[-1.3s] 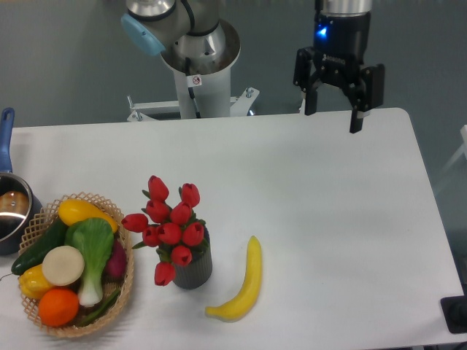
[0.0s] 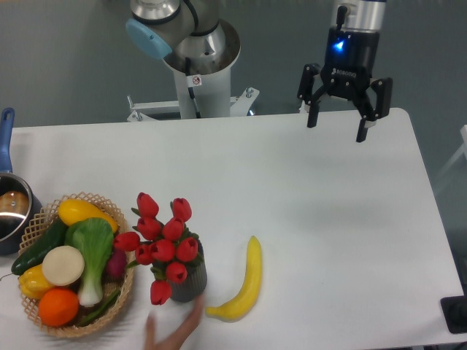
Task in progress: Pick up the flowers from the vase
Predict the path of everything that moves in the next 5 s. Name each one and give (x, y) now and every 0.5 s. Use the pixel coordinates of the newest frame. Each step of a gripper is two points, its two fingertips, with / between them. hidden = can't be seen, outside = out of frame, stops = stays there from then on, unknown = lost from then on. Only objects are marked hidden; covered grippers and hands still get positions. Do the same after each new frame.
gripper: (358, 140)/(313, 127) (309, 165)/(267, 145) (257, 188)/(221, 161) (240, 206)/(204, 174) (229, 238)/(193, 204) (221, 248)/(187, 214) (207, 254)/(176, 218) (197, 260)/(168, 224) (186, 267)/(159, 230) (182, 271)/(155, 233) (175, 273)/(149, 235)

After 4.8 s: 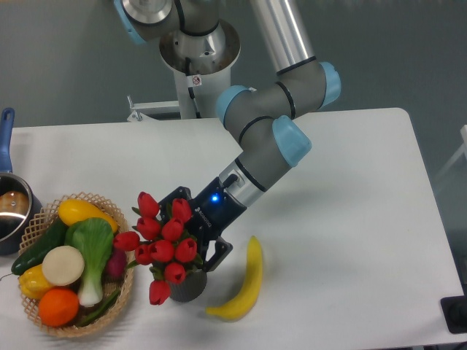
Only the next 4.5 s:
red tulip bouquet: (162, 246) (156, 244) (151, 240) (152, 237) (157, 234) (159, 223) (165, 213) (180, 201) (225, 168) (266, 155)
gripper: (180, 275)/(154, 236) (172, 272)/(146, 233) (162, 267)/(147, 244) (159, 264)/(148, 249) (166, 260)/(155, 245) (166, 251)/(153, 235) (165, 245)/(149, 227) (178, 237)/(159, 218) (213, 211)/(192, 192) (254, 200)/(230, 181)

